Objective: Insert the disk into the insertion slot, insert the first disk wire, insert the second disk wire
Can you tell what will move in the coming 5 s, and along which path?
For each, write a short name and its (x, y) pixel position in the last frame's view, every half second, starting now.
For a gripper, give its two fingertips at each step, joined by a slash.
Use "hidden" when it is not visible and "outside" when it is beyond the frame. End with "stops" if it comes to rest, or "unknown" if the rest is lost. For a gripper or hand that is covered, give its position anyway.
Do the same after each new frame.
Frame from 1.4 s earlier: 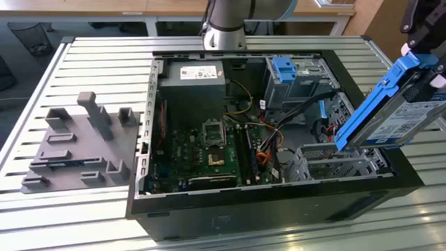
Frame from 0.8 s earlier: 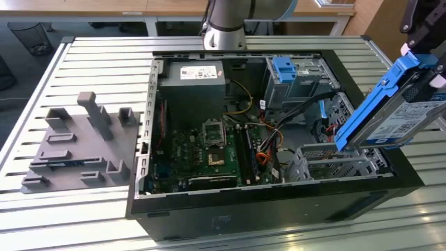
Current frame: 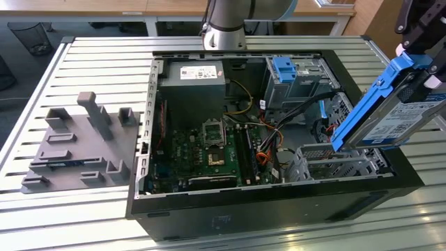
hard disk in blue caddy: (406, 105) (402, 105) (399, 106) (396, 106) (392, 108) (389, 109) (385, 111) (382, 113) (379, 114) (377, 114) (375, 115)
gripper: (392, 80)/(407, 97) (388, 80)/(402, 97) (382, 80)/(396, 97) (380, 83)/(393, 99) (377, 85)/(390, 102) (373, 90)/(385, 107) (371, 91)/(383, 108) (368, 93)/(380, 109) (365, 93)/(376, 110) (363, 94)/(374, 110) (361, 95)/(372, 111)

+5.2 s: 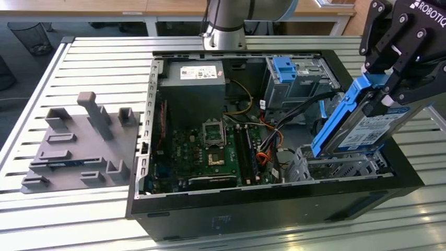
hard disk in blue caddy: (374, 115) (372, 115) (370, 116) (369, 116) (367, 117) (366, 118) (364, 118) (363, 119) (362, 119) stops
gripper: (360, 95)/(371, 111) (358, 96)/(368, 112) (355, 96)/(366, 112) (354, 98)/(364, 113) (352, 98)/(362, 114) (350, 99)/(360, 115) (349, 100)/(359, 115) (348, 101)/(358, 116) (347, 102)/(356, 117) stops

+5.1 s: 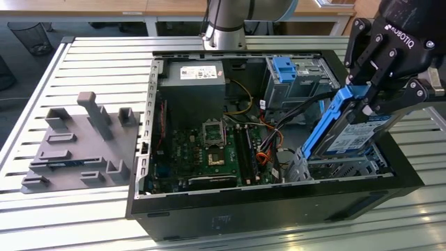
hard disk in blue caddy: (360, 121) (359, 123) (358, 124) (356, 126) (354, 127) (353, 129) (351, 130) (349, 132) (347, 134) (346, 136) (344, 138)
gripper: (345, 104)/(354, 120) (344, 106)/(353, 121) (343, 108)/(352, 123) (342, 110)/(350, 125) (340, 112)/(348, 127) (339, 113)/(347, 128) (338, 115)/(346, 130) (337, 117)/(344, 132) (335, 119)/(343, 134) (334, 121)/(341, 136) (332, 123)/(340, 138)

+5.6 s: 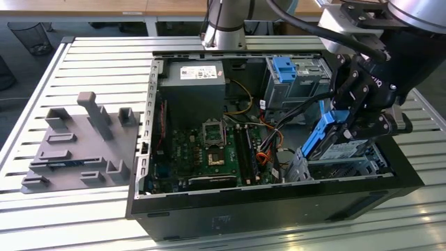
hard disk in blue caddy: (342, 140) (341, 142) (339, 144) (338, 145) (337, 146) (335, 148) (334, 150) (332, 153) (328, 158) (325, 163) (321, 167)
gripper: (331, 126)/(338, 140) (330, 128)/(337, 143) (328, 130)/(335, 144) (328, 131)/(334, 146) (327, 132)/(333, 147) (326, 134)/(333, 148) (325, 135)/(332, 149) (324, 137)/(330, 151) (323, 138)/(329, 153) (322, 140)/(328, 154) (321, 140)/(328, 156)

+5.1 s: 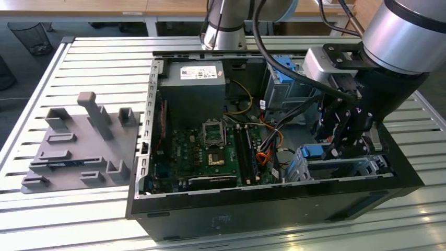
gripper: (320, 139)/(328, 157) (320, 140)/(328, 157) (322, 144)/(326, 153) (324, 148)/(324, 148) (324, 148)/(324, 148) (324, 148)/(324, 148) (326, 147)/(326, 148) (328, 147)/(328, 148) (331, 147)/(331, 147) stops

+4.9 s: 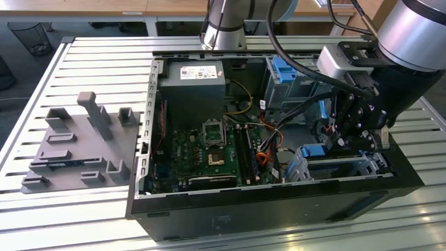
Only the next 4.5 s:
gripper: (333, 147)/(333, 147) (334, 145)/(334, 146) (335, 144)/(335, 144) (336, 142)/(336, 142) (336, 141)/(336, 141) (336, 139)/(336, 140) (338, 138)/(338, 138) (341, 137)/(341, 138) (343, 137)/(343, 137) (345, 136)/(345, 136)

